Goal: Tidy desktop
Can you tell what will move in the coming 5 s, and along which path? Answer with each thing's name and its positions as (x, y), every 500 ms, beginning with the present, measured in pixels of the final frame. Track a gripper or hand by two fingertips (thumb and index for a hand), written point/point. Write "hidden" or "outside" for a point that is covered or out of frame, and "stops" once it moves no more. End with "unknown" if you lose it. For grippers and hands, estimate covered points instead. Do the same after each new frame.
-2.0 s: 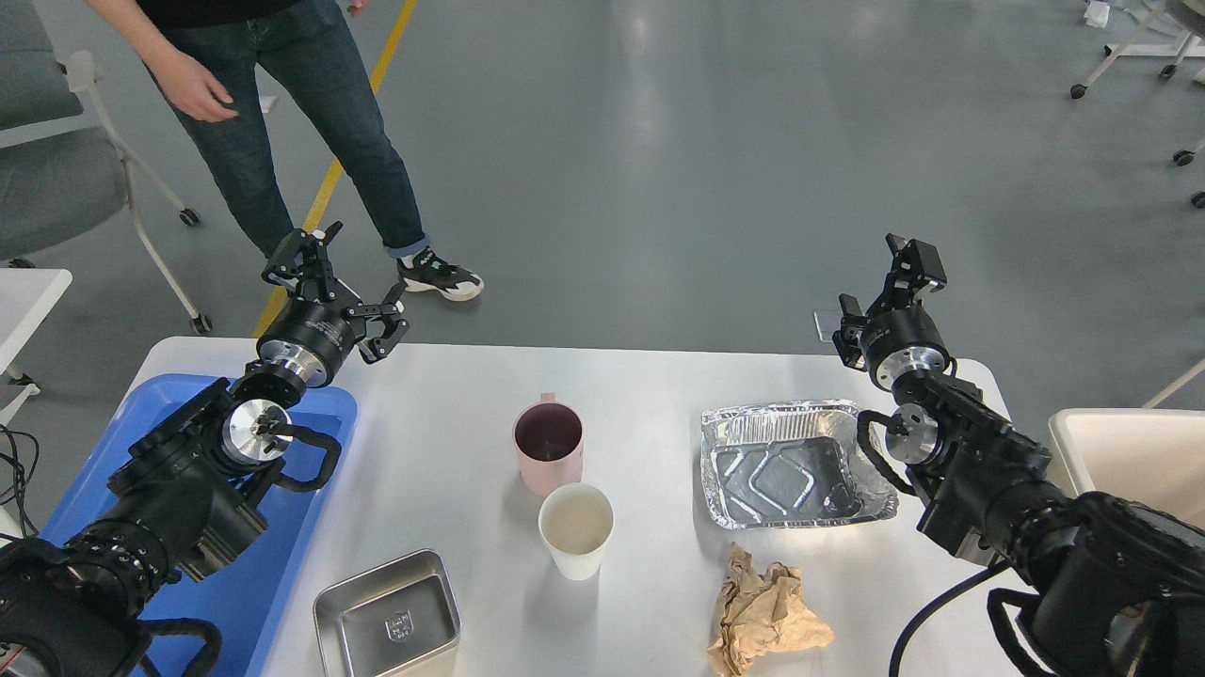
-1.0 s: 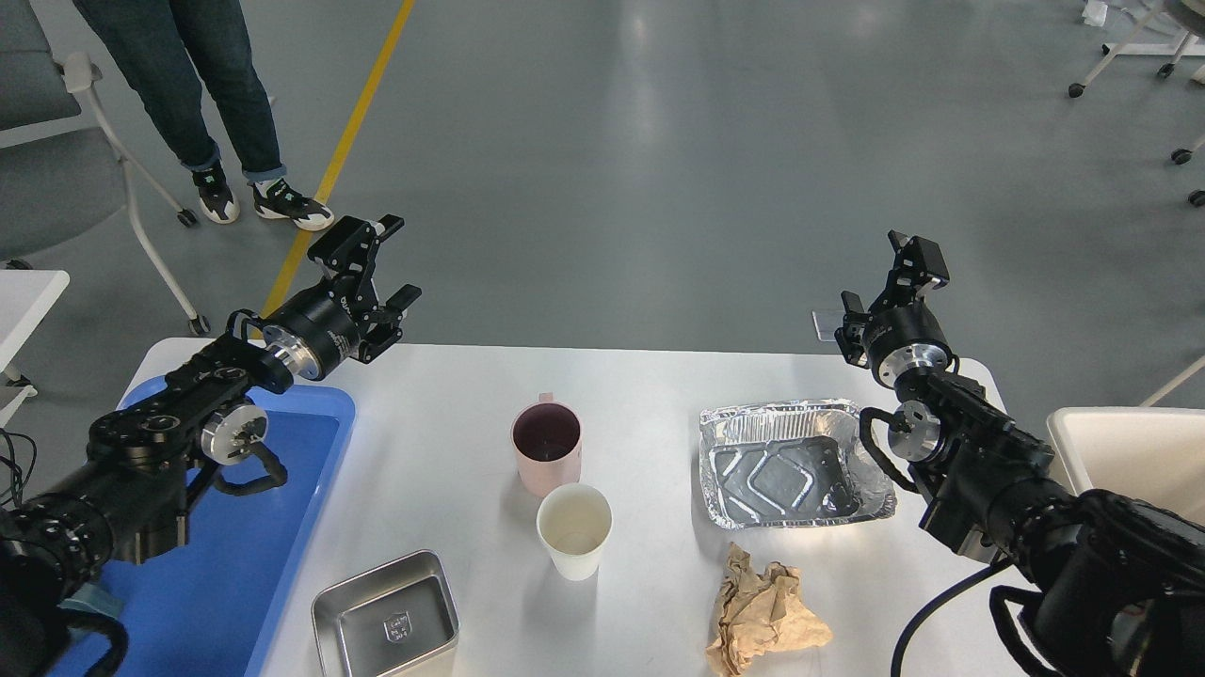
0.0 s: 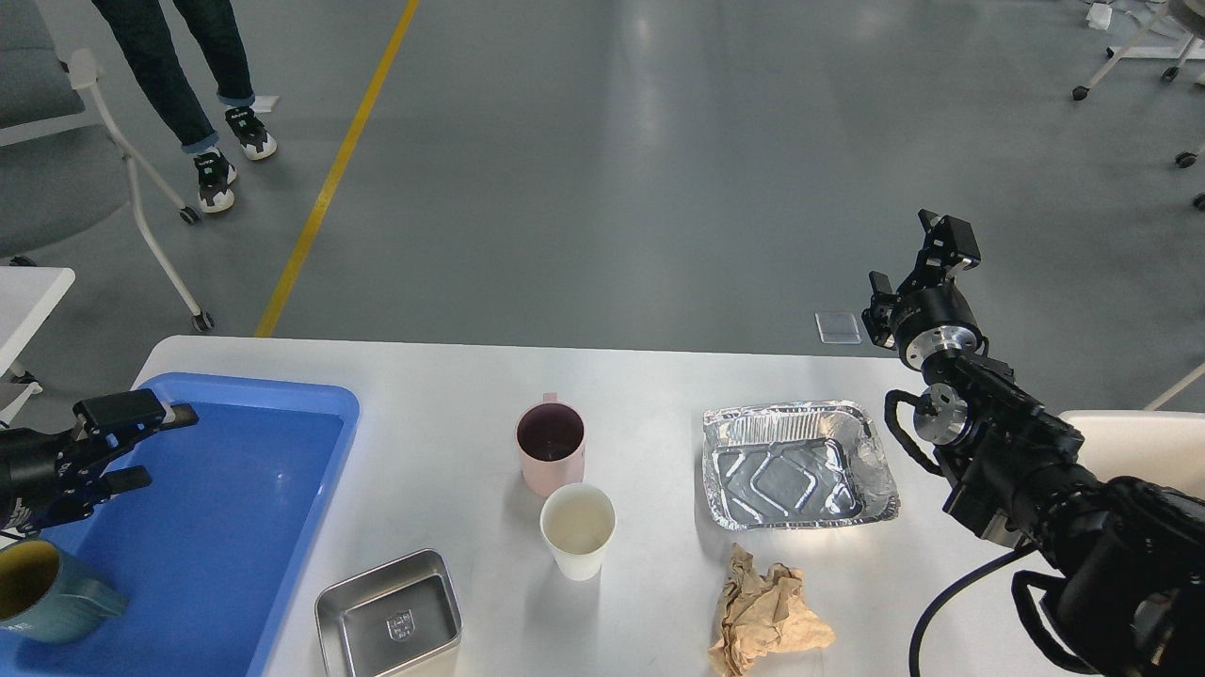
human hand on the right: outside outside outside outside outside outside (145, 8)/(153, 17) (91, 37)/(112, 47) (88, 59)/(104, 70) (90, 90)/(103, 107) (98, 124)/(107, 145)
robot's left gripper: (194, 414)/(149, 470) (130, 454)/(65, 497) (9, 400)/outside (58, 384)/outside (287, 338)/(227, 367) (441, 372)/(379, 392) (549, 413)/(486, 430) (549, 419)/(485, 434) (556, 422)/(493, 440) (556, 417)/(493, 435) (526, 450)/(503, 454)

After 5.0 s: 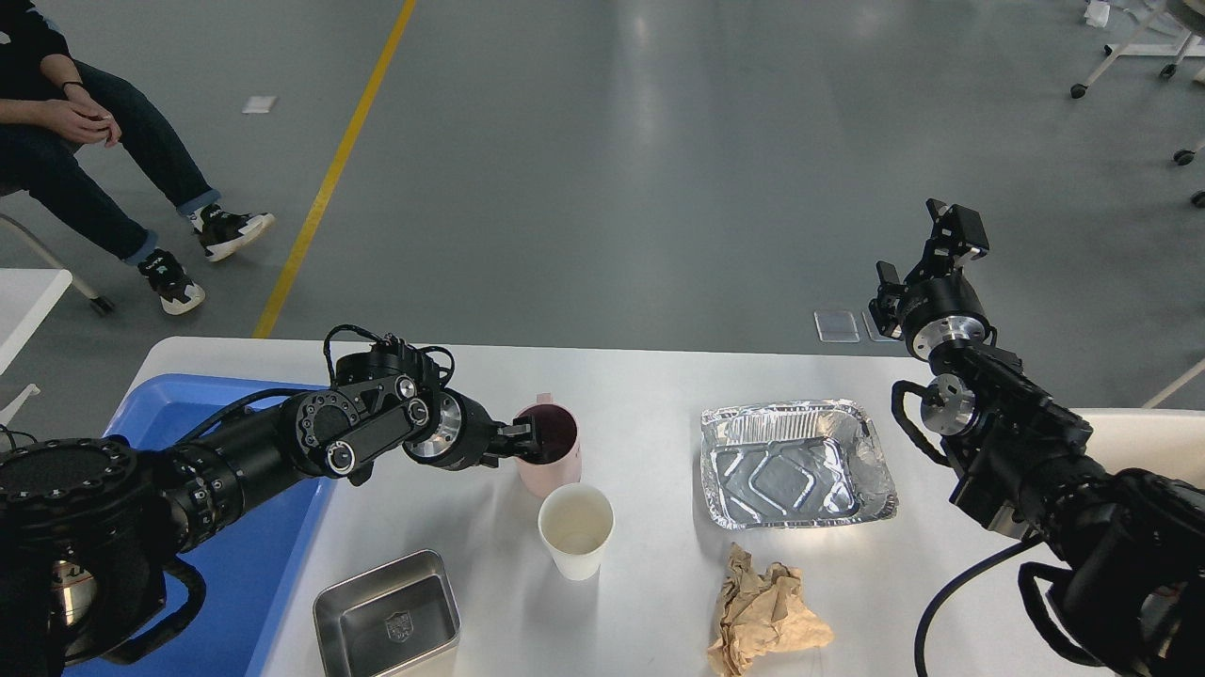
pink mug: (548, 446) (555, 440) (531, 405) (392, 234) (235, 216) (219, 353) (187, 477) (192, 579) (178, 601) (191, 565) (187, 586)
human hand on the left: (100, 111)/(107, 126) (112, 125)/(120, 140) (117, 161)/(124, 180) (154, 200)/(159, 221) outside (166, 222)/(164, 246) stops
human hand on the right: (98, 124)/(107, 145) (110, 135)/(120, 154) (116, 171)/(126, 191) (154, 206)/(163, 230) outside (166, 229)/(177, 254) stops
robot's left gripper: (526, 450)/(503, 454) (522, 442)/(522, 442) (496, 402)/(496, 402) (360, 233)/(360, 233) (165, 173)/(165, 173) (199, 362)/(199, 362) (153, 465)/(153, 465) (162, 563)/(162, 563) (148, 586)/(148, 586) (153, 550)/(153, 550) (157, 574)/(157, 574)
robot's right gripper: (930, 199)/(885, 256) (931, 198)/(886, 255) (932, 194)/(887, 251) (948, 181)/(901, 239) (952, 159)/(904, 219) (964, 147)/(914, 208) (966, 133)/(915, 194) (966, 133)/(915, 194) (959, 125)/(910, 188) stops

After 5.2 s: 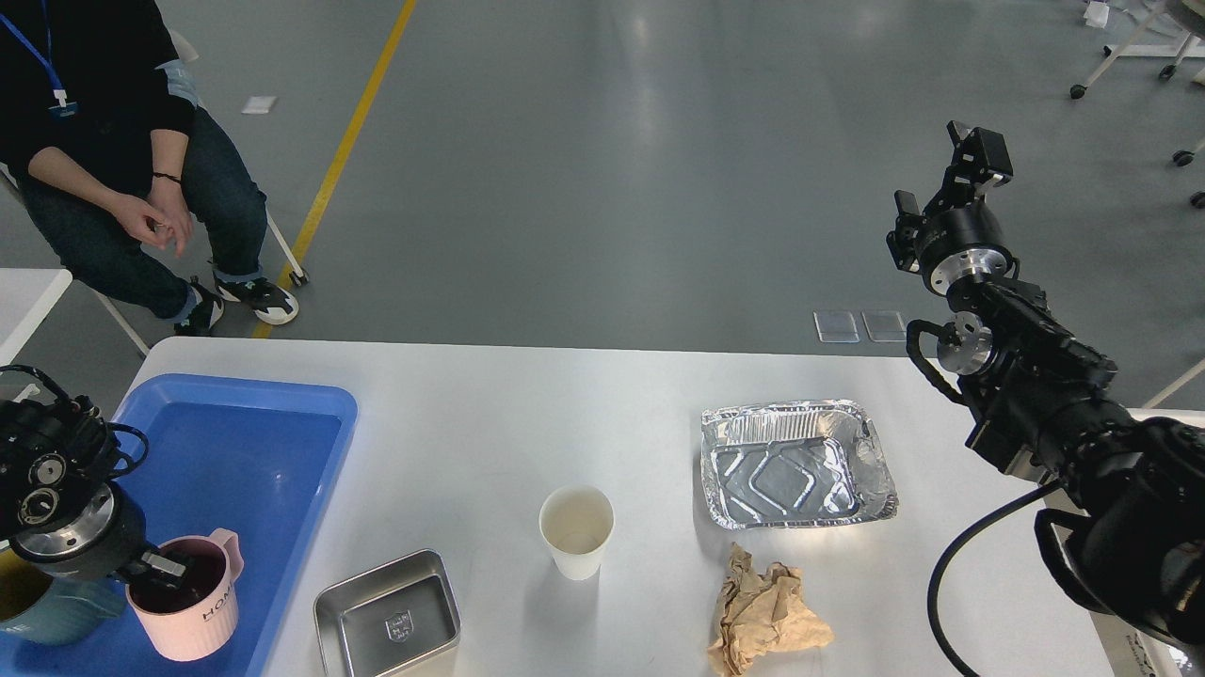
pink mug: (184, 596) (185, 606) (179, 616) stops
human hand on the left: (166, 222)/(164, 244) (166, 222)/(164, 244) (167, 222)/(164, 244) (168, 219)/(164, 242) (164, 207)/(161, 230) (147, 185)/(143, 208) (130, 161)/(128, 184) (119, 137)/(120, 160) (117, 129)/(119, 152) (119, 132)/(119, 154) (124, 156)/(126, 179)
human hand on the right: (166, 228)/(177, 254) (166, 228)/(177, 254) (167, 228)/(177, 254) (168, 225)/(177, 250) (162, 213)/(171, 237) (144, 192)/(151, 217) (129, 169)/(135, 192) (119, 146)/(125, 169) (117, 139)/(122, 162) (117, 141)/(123, 164) (124, 166)/(132, 188)
robot's left gripper: (156, 577)/(156, 577) (163, 586)/(148, 582) (195, 578)/(119, 561) (302, 425)/(226, 429) (443, 260)/(399, 289) (329, 328)/(285, 367) (86, 378)/(6, 403) (100, 385)/(22, 407) (271, 443)/(192, 451) (377, 470)/(302, 469) (396, 523)/(322, 514)
robot's right gripper: (951, 122)/(903, 185) (949, 124)/(902, 187) (945, 123)/(898, 186) (942, 109)/(897, 174) (941, 111)/(896, 176) (935, 114)/(890, 179) (934, 109)/(890, 174) (927, 109)/(883, 174) stops

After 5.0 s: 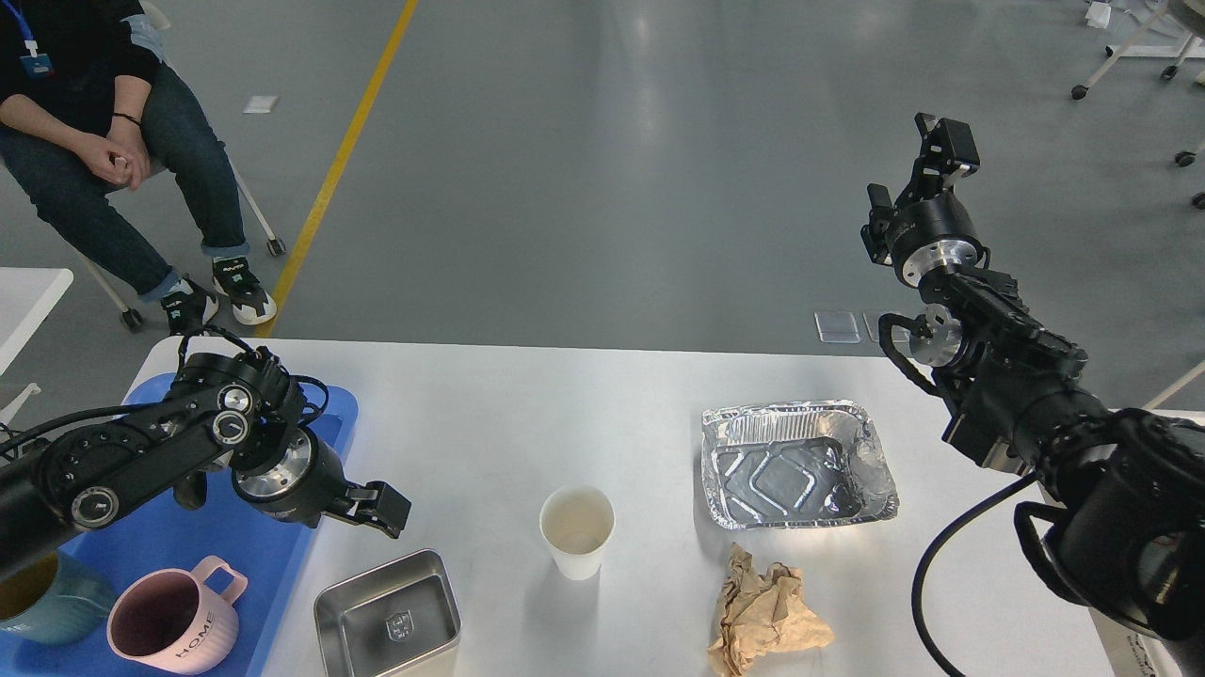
small stainless steel tray: (388, 617) (388, 617) (388, 617) (388, 617) (386, 612) (383, 599) (386, 573) (382, 550) (395, 447) (358, 302) (219, 272)
human hand on the left: (124, 156)/(126, 179) (137, 190)/(131, 213) (145, 212)/(138, 235) (147, 218)/(141, 243) (147, 218)/(141, 243) (147, 218)/(141, 243) (147, 218)/(141, 243) (147, 218)/(141, 243) (147, 218)/(141, 243) outside outside
human hand on the right: (124, 165)/(132, 188) (133, 198)/(139, 222) (138, 218)/(144, 242) (139, 224)/(145, 248) (139, 224)/(145, 248) (139, 224)/(145, 248) (139, 224)/(145, 248) (139, 224)/(145, 248) (139, 224)/(145, 248) outside (136, 222)/(142, 246)
robot's left gripper: (396, 522)/(321, 514) (414, 538)/(341, 526) (408, 548)/(335, 536) (408, 559)/(338, 548) (376, 567)/(346, 562) (358, 566)/(343, 563) (343, 566)/(343, 566) (331, 558)/(331, 558) (359, 471)/(359, 471) (321, 298)/(321, 298) (134, 293)/(134, 293)

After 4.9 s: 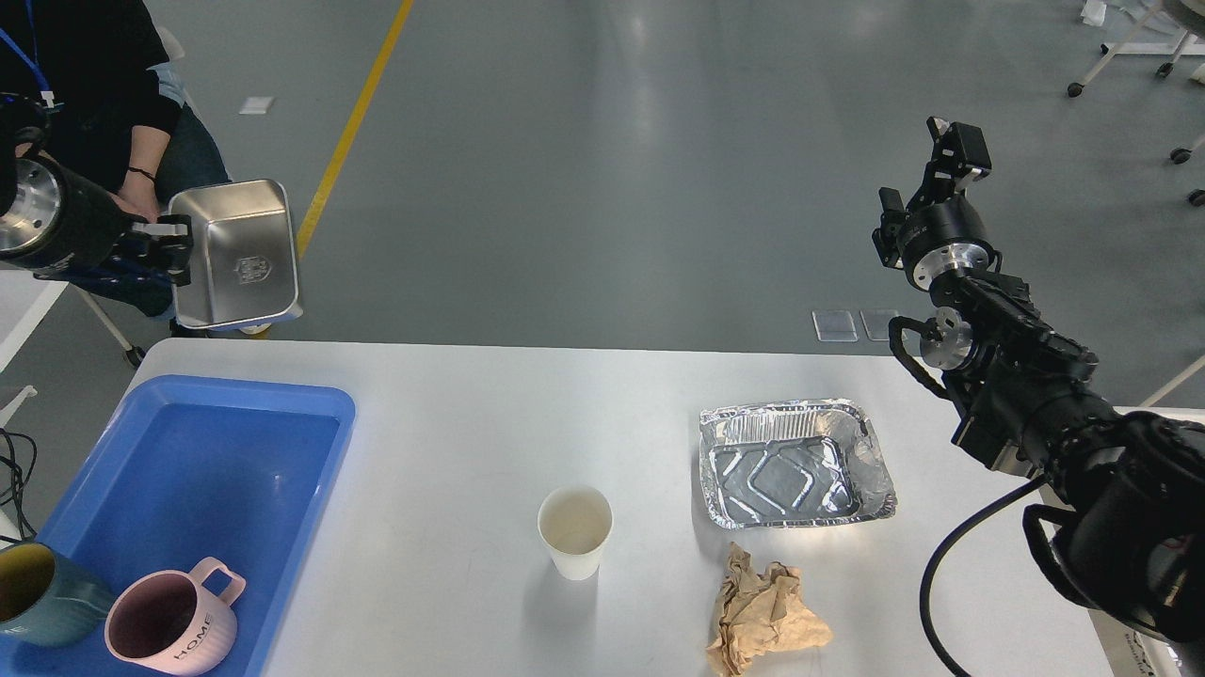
small stainless steel tray: (234, 256) (170, 330) (182, 396) (229, 405) (217, 415) (207, 442) (210, 460) (213, 477) stops
robot's left gripper: (167, 274)/(167, 274) (120, 360)/(120, 360) (137, 428)/(137, 428) (202, 434)/(202, 434) (179, 445)/(179, 445) (167, 475)/(167, 475) (169, 488)/(169, 488) (173, 504)/(155, 517) (198, 424)/(130, 474) (294, 293)/(262, 359) (376, 81)/(411, 170)
robot's right gripper: (931, 118)/(888, 182) (923, 126)/(880, 190) (904, 134)/(867, 198) (902, 138)/(865, 202) (893, 141)/(857, 205) (889, 143)/(853, 206) (888, 148)/(853, 211) (888, 156)/(853, 218) (869, 149)/(834, 212) (831, 147)/(803, 211) (831, 154)/(805, 218)

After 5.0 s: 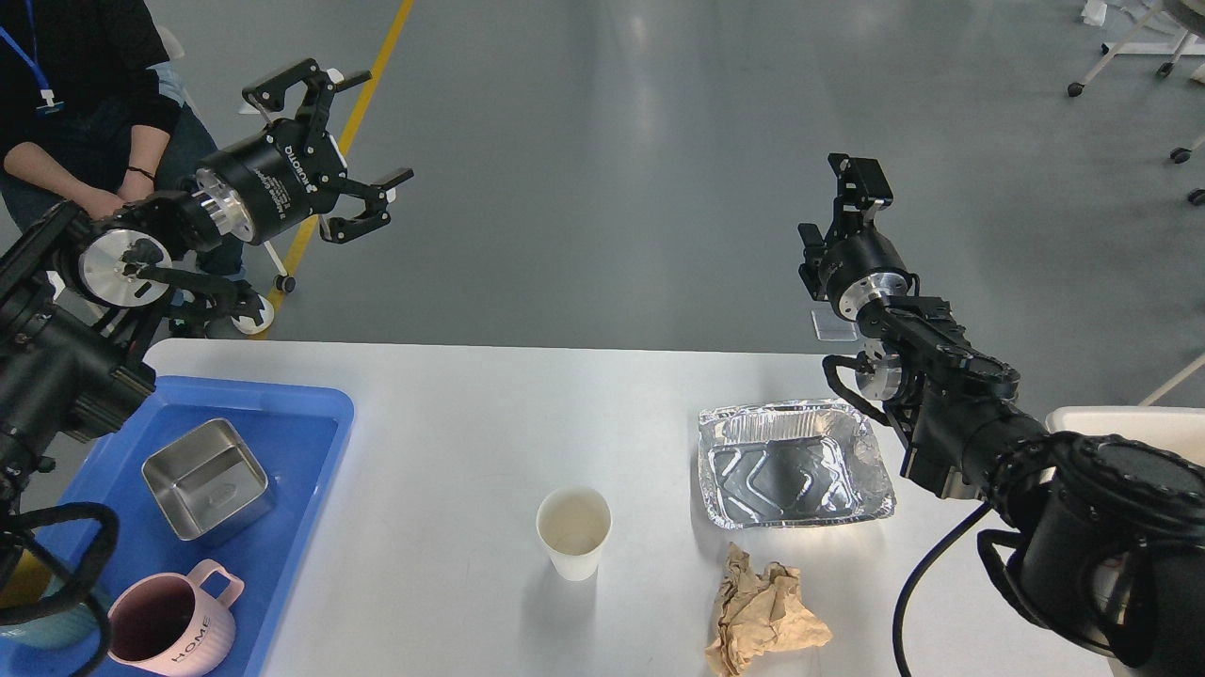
robot's left gripper: (376, 82)/(411, 171) (373, 195)/(446, 238) (366, 214)/(440, 247) (368, 235)/(440, 270) (380, 245)/(450, 283) (402, 256)/(468, 298) (420, 269)/(482, 314) (421, 270)/(484, 316) (412, 269)/(475, 315) (410, 270)/(473, 316) (400, 269)/(463, 315)
robot's right gripper: (831, 154)/(805, 218) (810, 173)/(784, 236) (749, 178)/(729, 241) (660, 230)/(674, 286) (704, 274)/(726, 326) (864, 354)/(906, 383) (1045, 393)/(1103, 416) (1086, 368)/(1144, 395) (970, 373)/(1028, 391) (869, 411)/(926, 423) (833, 441)/(888, 451)

